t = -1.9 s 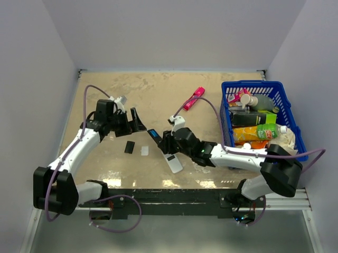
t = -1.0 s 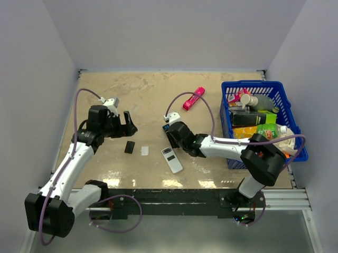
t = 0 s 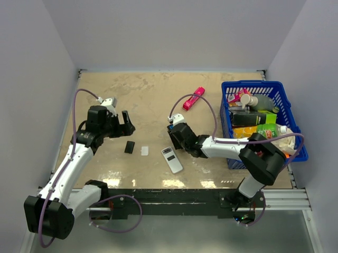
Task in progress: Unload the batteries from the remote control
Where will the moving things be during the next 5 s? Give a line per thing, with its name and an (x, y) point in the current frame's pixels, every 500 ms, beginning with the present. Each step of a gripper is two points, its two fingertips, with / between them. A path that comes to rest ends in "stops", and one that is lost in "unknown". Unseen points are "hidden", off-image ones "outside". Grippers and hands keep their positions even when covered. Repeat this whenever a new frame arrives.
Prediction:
thin screwdriver: hidden hidden (93, 140) (93, 140) (90, 140) (97, 133) (138, 131) (146, 134) (147, 135) (150, 135) (164, 135)
robot's left gripper: (118, 130)/(134, 128) (110, 133)/(127, 129) (90, 143)/(99, 134) (87, 143)/(92, 135) (88, 142)/(89, 139) (95, 133)/(95, 133) (139, 126)/(139, 126) (148, 130)/(148, 130) (149, 131)/(149, 131) (149, 131)/(150, 131) (143, 124)/(153, 125)
robot's right gripper: (175, 140)/(183, 136) (173, 134)/(184, 130) (171, 139)/(186, 131) (171, 144)/(184, 135) (171, 146)/(183, 136) (169, 140)/(182, 133) (162, 129)/(174, 125) (150, 124)/(159, 123) (147, 125)/(150, 124) (148, 122)/(149, 122) (164, 124)/(165, 124)

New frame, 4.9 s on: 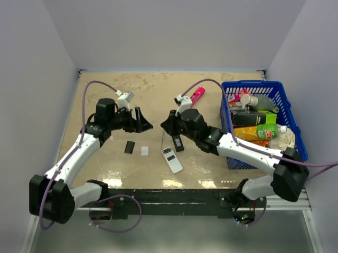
thin screwdriver: (163, 135) (172, 135) (175, 136) (170, 139) (165, 143) (163, 145) (162, 148) (161, 149) (161, 151) stops
small dark battery: (167, 150) (167, 150) (167, 150) (163, 152) (159, 160) (159, 161) stops
robot's left gripper: (142, 125)/(152, 126) (142, 126)/(153, 125) (136, 132)/(147, 129) (130, 137)/(142, 133) (132, 141)/(142, 137) (137, 151)/(146, 147) (140, 155)/(148, 152) (141, 158)/(148, 154) (143, 158)/(149, 155) (147, 162)/(150, 160) (152, 164)/(154, 163)
robot's right gripper: (163, 124)/(164, 124) (173, 127)/(174, 127) (172, 129)/(174, 129) (167, 131)/(168, 131) (162, 135)/(164, 134) (164, 139)/(165, 138) (159, 144)/(160, 143) (158, 145)/(159, 144) (157, 145)/(158, 144) (158, 146)/(159, 145) (162, 146)/(163, 145)

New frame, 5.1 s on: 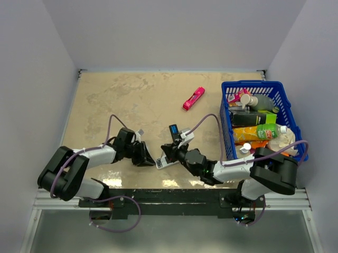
thin screwdriver: (164, 151) (167, 152) (169, 152) (170, 152) (169, 152) (170, 153) (164, 150) (160, 147) (160, 143) (162, 139) (164, 137)
small dark battery: (158, 163) (159, 163) (159, 163) (160, 163) (161, 164) (160, 164) (158, 160) (157, 157) (158, 153) (162, 145) hidden
robot's left gripper: (153, 164)/(155, 163) (155, 164)/(156, 163) (156, 163)/(157, 163) (157, 163)/(157, 163) (158, 164)/(158, 163) (158, 164)/(158, 164) (154, 160)/(154, 160) (142, 154)/(142, 154) (143, 152)/(144, 151) (144, 152)/(147, 151) (148, 150)/(151, 150)
robot's right gripper: (162, 146)/(163, 145) (166, 146)/(167, 145) (168, 145)/(169, 145) (171, 147)/(172, 146) (168, 147)/(169, 146) (169, 148)/(170, 148) (163, 145)/(164, 145) (159, 142)/(160, 141) (159, 137)/(160, 136) (160, 132)/(161, 132) (163, 129)/(164, 128)

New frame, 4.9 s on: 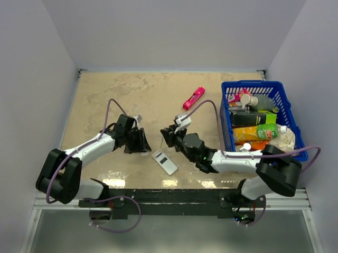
white remote control: (165, 162) (165, 162) (166, 164) (170, 165) stops
thin screwdriver: (163, 137) (173, 141) (184, 144) (183, 146) (175, 151) (171, 154) (169, 154) (166, 153) (164, 155) (162, 157) (160, 160)
robot's left gripper: (147, 151)/(151, 150) (152, 149)/(155, 149) (153, 150)/(157, 151) (153, 161)/(156, 161) (154, 166)/(157, 166) (150, 160)/(154, 160) (153, 162)/(156, 161) (154, 161)/(157, 160) (154, 164)/(157, 163) stops
robot's right gripper: (162, 129)/(163, 129) (173, 132)/(174, 131) (184, 136)/(186, 135) (184, 138)/(185, 138) (173, 145)/(174, 145) (169, 148)/(170, 148) (167, 146)/(169, 146) (166, 147)/(167, 146) (161, 149)/(163, 148) (159, 152)/(160, 152) (159, 155)/(160, 154)

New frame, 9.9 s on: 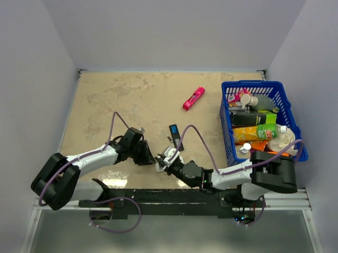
thin screwdriver: (158, 160) (165, 160) (171, 157) (173, 155) (170, 151) (169, 149) (168, 145) (168, 146) (167, 150) (165, 150) (163, 149)
robot's left gripper: (152, 163)/(155, 162) (154, 165)/(156, 164) (157, 164)/(158, 164) (157, 163)/(158, 163) (156, 163)/(157, 162) (157, 161)/(158, 161) (156, 158)/(160, 157) (154, 155)/(157, 155) (153, 163)/(155, 162) (156, 164)/(158, 163) (156, 164)/(158, 163)
robot's right gripper: (156, 156)/(157, 155) (162, 156)/(163, 155) (172, 152)/(173, 152) (173, 150)/(174, 150) (170, 144)/(171, 144) (168, 144)/(169, 143) (168, 140)/(169, 139) (167, 142)/(168, 141) (166, 145)/(167, 144) (165, 147)/(166, 146) (163, 147)/(164, 146)

